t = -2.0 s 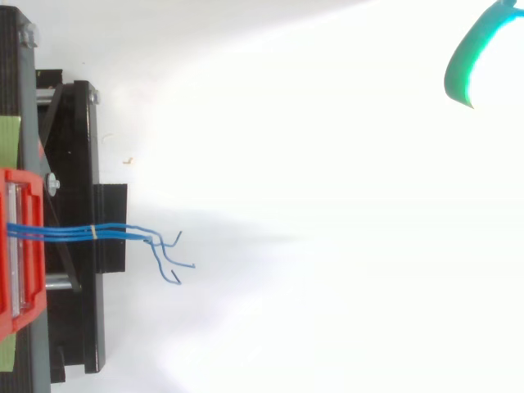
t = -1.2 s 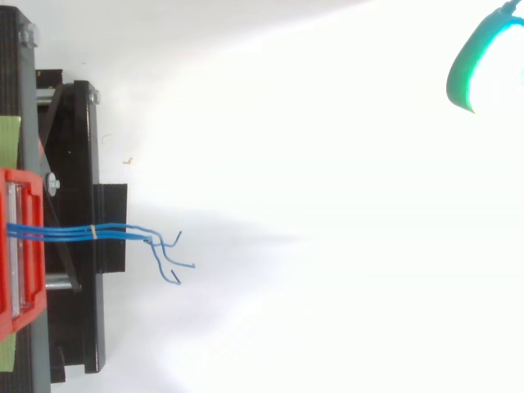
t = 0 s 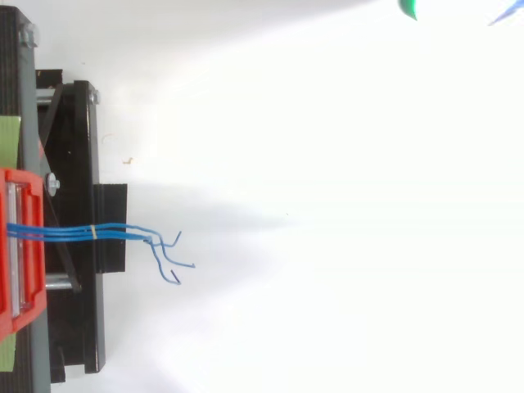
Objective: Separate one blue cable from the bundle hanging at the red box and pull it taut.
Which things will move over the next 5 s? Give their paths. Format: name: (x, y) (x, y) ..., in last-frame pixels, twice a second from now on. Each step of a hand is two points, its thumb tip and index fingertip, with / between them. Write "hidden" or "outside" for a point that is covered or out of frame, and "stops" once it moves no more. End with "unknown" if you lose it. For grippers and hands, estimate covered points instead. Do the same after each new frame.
blue cable: (108, 225) (108, 225) (108, 225) (108, 225) (108, 225) (108, 225) (108, 226) (108, 231) (109, 231) (109, 232) (112, 239)
blue cable: (100, 233) (100, 233) (100, 233) (100, 233) (100, 233) (100, 233) (100, 233) (100, 238) (101, 239) (102, 239) (105, 244)
blue cable: (110, 237) (110, 237) (110, 237) (110, 237) (110, 237) (110, 237) (110, 237) (108, 242) (109, 243) (109, 243) (111, 249)
robot hand: (522, 111)/(430, 20) (449, 154)/(293, 57) (247, 252)/(157, 167) (224, 261)/(143, 184) (201, 269)/(129, 201) (178, 265)/(112, 203) (174, 285)/(106, 228) (169, 290)/(100, 245) (149, 295)/(91, 257) (135, 299)/(87, 266) (126, 307)/(87, 282)

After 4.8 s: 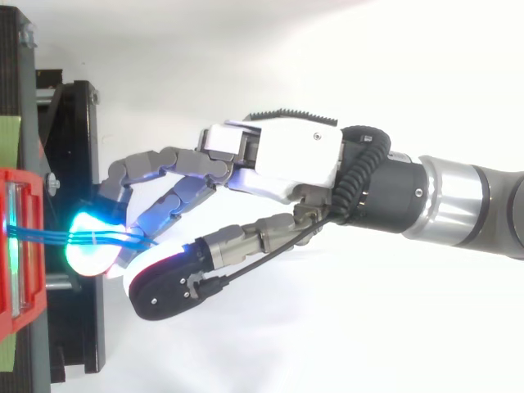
blue cable: (110, 233) (115, 247) (124, 251) (142, 241) (147, 227) (153, 214) (153, 204) (148, 199) (145, 203) (148, 212) (146, 224)
blue cable: (102, 240) (108, 251) (116, 255) (133, 245) (136, 231) (142, 220) (143, 210) (139, 205) (136, 209) (138, 219) (137, 231)
blue cable: (110, 244) (113, 257) (120, 260) (138, 249) (141, 235) (147, 223) (148, 214) (144, 208) (141, 213) (143, 222) (141, 235)
robot hand: (129, 300)/(87, 273) (122, 318)/(87, 297) (109, 323)/(79, 304) (116, 317)/(95, 299) (116, 286)/(104, 286) (116, 267)/(107, 274) (120, 259)/(109, 260) (122, 242)/(112, 243) (126, 250)/(111, 239) (126, 268)/(114, 249) (134, 292)/(118, 262)

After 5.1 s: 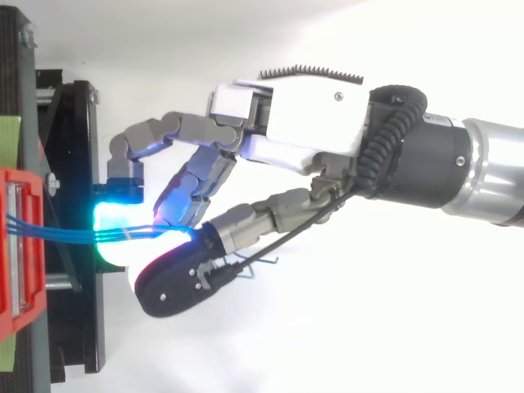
blue cable: (145, 227) (142, 229) (142, 240) (143, 239) (142, 241) (144, 240) (144, 241) (145, 242) stops
blue cable: (136, 233) (133, 236) (135, 247) (135, 246) (134, 249) (135, 248) (135, 250) (135, 257) (134, 263) (134, 264) (127, 270)
blue cable: (141, 237) (139, 241) (141, 252) (141, 252) (139, 254) (141, 254) (141, 255) (141, 262) (141, 268) (141, 269) (133, 275)
robot hand: (137, 298)/(119, 264) (121, 270)/(120, 266) (149, 315)/(127, 274) (130, 287)/(127, 276) (143, 307)/(127, 277) (134, 288)/(130, 277) (129, 285)/(131, 278) (133, 294)/(132, 278) (143, 308)/(133, 278) (135, 290)/(133, 278) (143, 300)/(136, 278)

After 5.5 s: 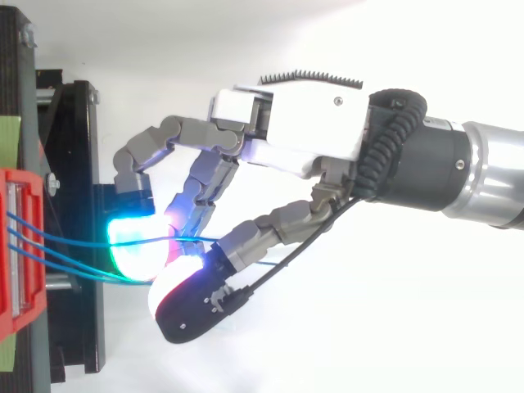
blue cable: (147, 241) (147, 242) (146, 243) (146, 244) (146, 248) (144, 253) (142, 254) (141, 254) (143, 257) (161, 253) (163, 253)
blue cable: (119, 278) (109, 275) (100, 272) (96, 271) stops
blue cable: (123, 282) (112, 281) (102, 280) (97, 279) stops
robot hand: (156, 321)/(138, 278) (141, 299)/(138, 278) (127, 277)/(138, 277) (122, 261)/(138, 278) (123, 270)/(138, 281) (130, 284)/(138, 280) (132, 288)/(140, 279) (132, 290)/(141, 280) (134, 291)/(143, 281) (143, 285)/(152, 279) (146, 284)/(156, 279)

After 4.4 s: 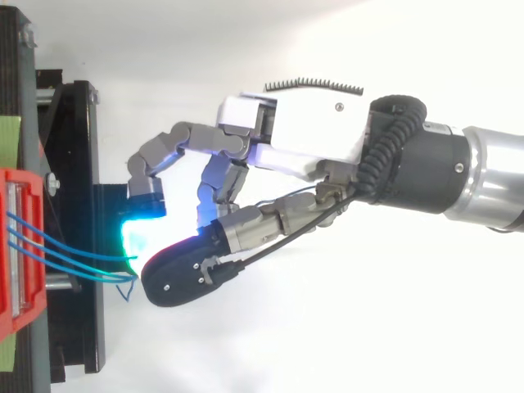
blue cable: (161, 253) (163, 252) (164, 254) (164, 259) (171, 258) (179, 258) (185, 257) (185, 255) (183, 261) (181, 268) (180, 273)
robot hand: (142, 286)/(151, 279) (147, 283)/(156, 278) (145, 287)/(157, 280) (165, 282)/(176, 278) (180, 285)/(190, 276) (195, 287)/(204, 273) (207, 288)/(215, 271) (207, 286)/(215, 270) (213, 291)/(223, 272) (216, 297)/(228, 276) (214, 302)/(225, 280)

